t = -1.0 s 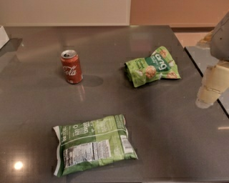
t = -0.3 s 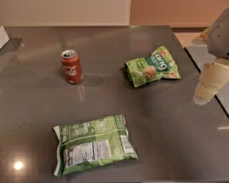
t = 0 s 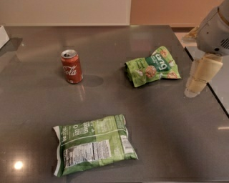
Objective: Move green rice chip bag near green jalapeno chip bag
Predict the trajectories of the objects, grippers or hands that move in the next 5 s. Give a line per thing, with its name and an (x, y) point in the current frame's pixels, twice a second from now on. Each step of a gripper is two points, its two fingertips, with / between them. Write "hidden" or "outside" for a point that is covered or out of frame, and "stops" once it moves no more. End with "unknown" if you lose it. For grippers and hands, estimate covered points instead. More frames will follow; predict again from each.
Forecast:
light green rice chip bag: (153, 68) (153, 68) (153, 68) (153, 68) (153, 67) (153, 67) (154, 68) (157, 74) (159, 81) (158, 91) (158, 100)
robot gripper with tan fingers: (189, 95)/(183, 39) (174, 86)/(165, 40) (164, 82)/(154, 44) (158, 79)/(147, 49) (155, 76)/(146, 54) (155, 72)/(148, 58) (154, 71)/(149, 59) (157, 76)/(152, 63) (160, 84)/(154, 68) (160, 94)/(153, 77) (160, 102)/(152, 85)

